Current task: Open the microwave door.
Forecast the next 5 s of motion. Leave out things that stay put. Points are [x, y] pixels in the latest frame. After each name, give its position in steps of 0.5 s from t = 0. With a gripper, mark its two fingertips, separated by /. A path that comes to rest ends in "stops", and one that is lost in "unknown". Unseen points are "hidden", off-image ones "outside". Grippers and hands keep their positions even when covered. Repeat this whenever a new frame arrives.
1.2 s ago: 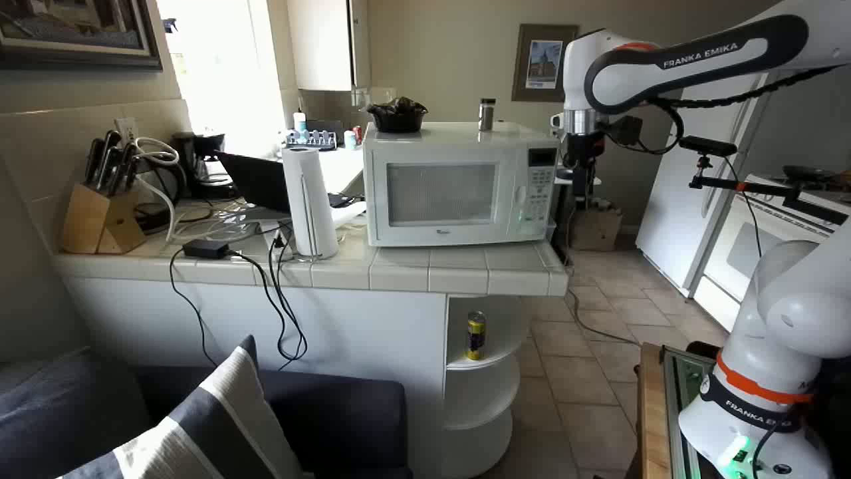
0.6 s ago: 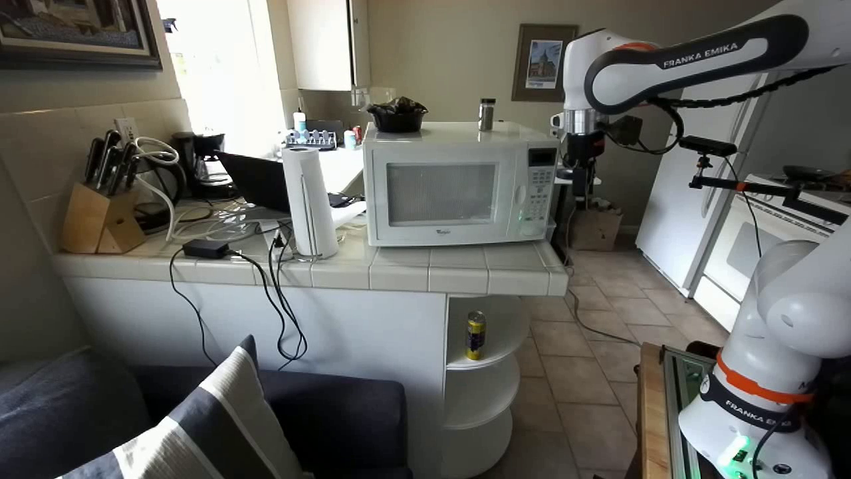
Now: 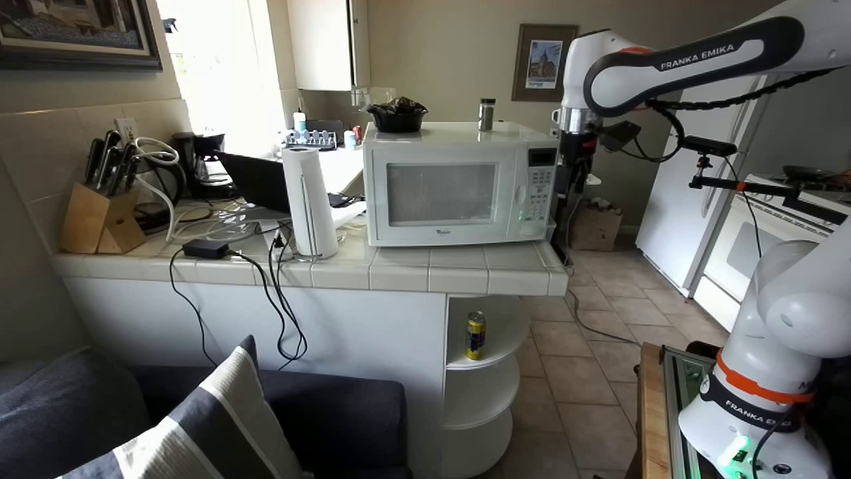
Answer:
gripper: [579, 193]/[564, 206] [553, 218]/[535, 222] [538, 227]/[534, 227] [541, 228]/[540, 228] [542, 231]/[542, 231] [540, 230]/[539, 230] [535, 233]/[534, 233] stops

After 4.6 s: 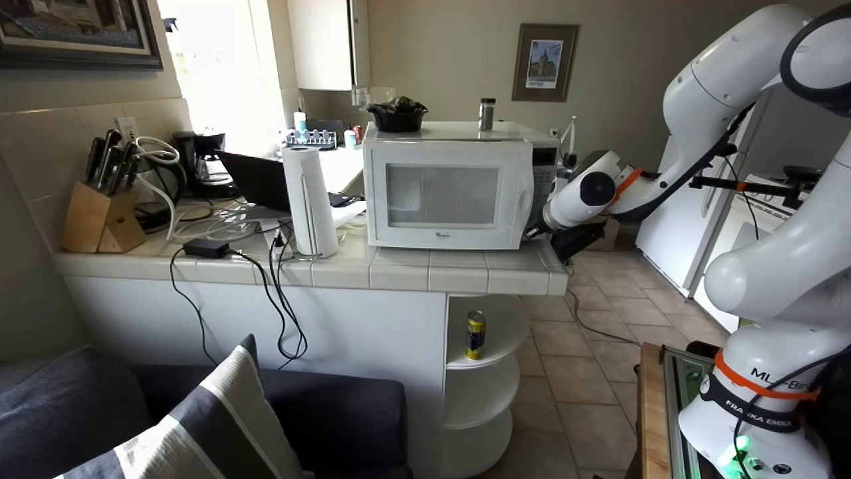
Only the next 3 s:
gripper: [533, 233]/[533, 233] [533, 234]/[533, 234] [539, 247]/[539, 247] [545, 250]/[545, 250] [539, 246]/[533, 252] [571, 237]/[553, 248] [618, 178]/[596, 185]

